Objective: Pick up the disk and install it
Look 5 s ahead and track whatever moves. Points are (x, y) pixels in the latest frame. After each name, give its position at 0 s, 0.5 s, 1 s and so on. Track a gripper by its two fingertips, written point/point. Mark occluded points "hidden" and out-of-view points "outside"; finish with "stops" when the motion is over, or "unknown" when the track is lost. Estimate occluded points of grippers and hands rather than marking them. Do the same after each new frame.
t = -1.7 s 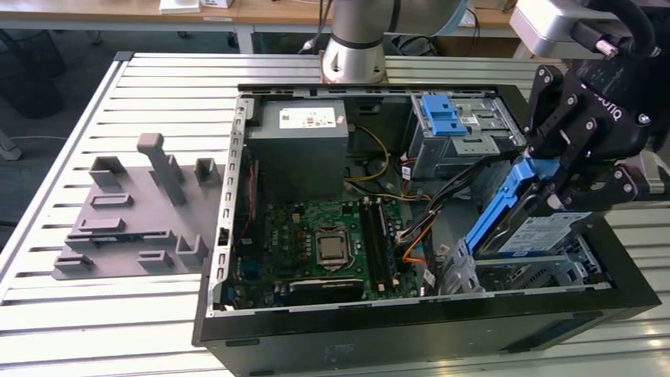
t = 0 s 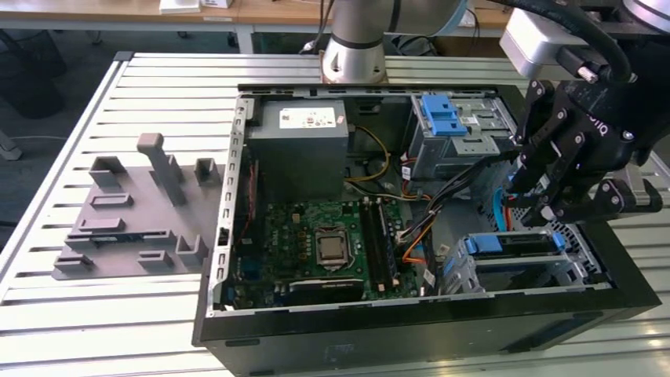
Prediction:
gripper: (519, 190)/(533, 220) (520, 194)/(531, 217) (524, 203)/(526, 208) (525, 205)/(525, 206) (525, 205)/(525, 206) (525, 206)/(525, 206) (528, 206)/(528, 206) (536, 205)/(536, 206) (541, 206)/(541, 206) stops

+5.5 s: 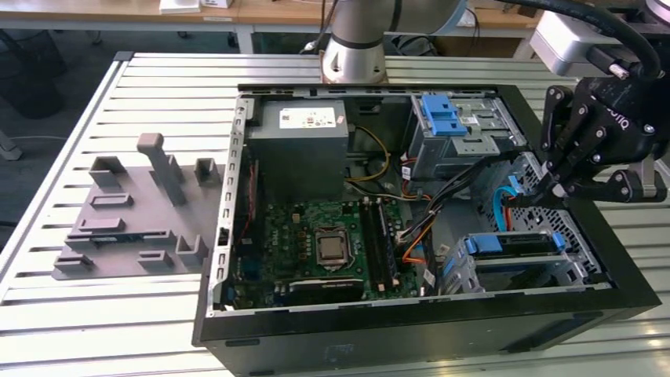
gripper: (543, 198)/(544, 198) (544, 195)/(545, 196) (545, 192)/(545, 193) (546, 190)/(546, 190) (546, 187)/(547, 188) stops

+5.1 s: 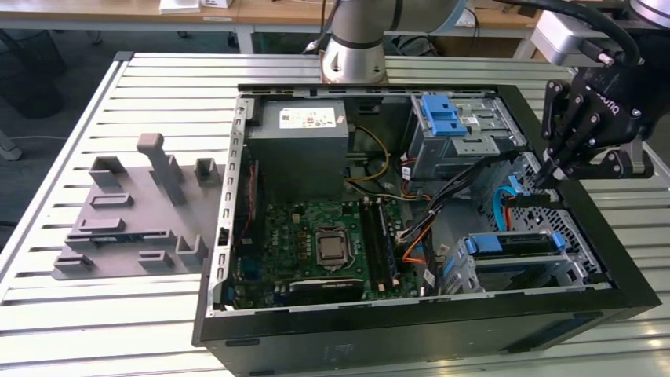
gripper: (546, 183)/(546, 183) (548, 187)/(549, 188) (549, 188)/(549, 189) (548, 189)/(549, 189) (545, 192)/(546, 193) (540, 190)/(546, 199) (537, 189)/(546, 203) (535, 188)/(544, 203) stops

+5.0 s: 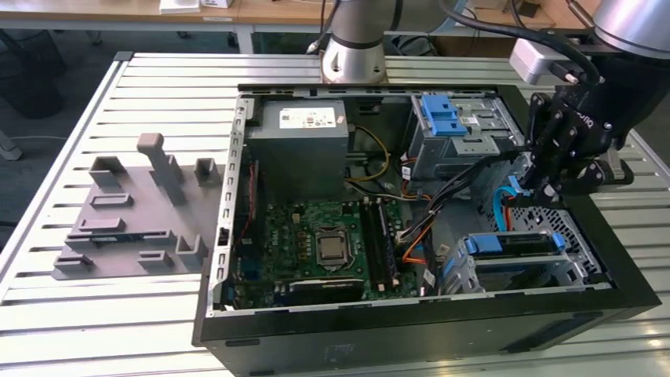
gripper: (531, 187)/(540, 201) (533, 192)/(536, 197) (531, 191)/(534, 195) (530, 191)/(533, 195) (533, 197)/(536, 201) (537, 205)/(540, 210) (538, 208)/(541, 212) (534, 207)/(537, 212) (533, 208)/(535, 212) (532, 211)/(535, 216) (532, 214)/(535, 218)

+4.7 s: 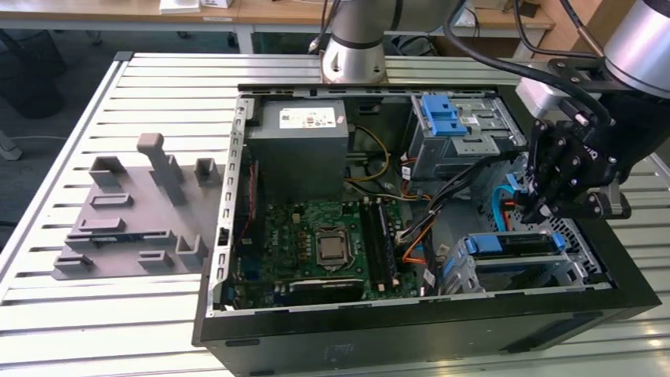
gripper: (532, 213)/(535, 217) (532, 214)/(535, 218) (532, 214)/(535, 219) (534, 218)/(536, 223) (535, 222)/(537, 226) (535, 225)/(538, 230) stops

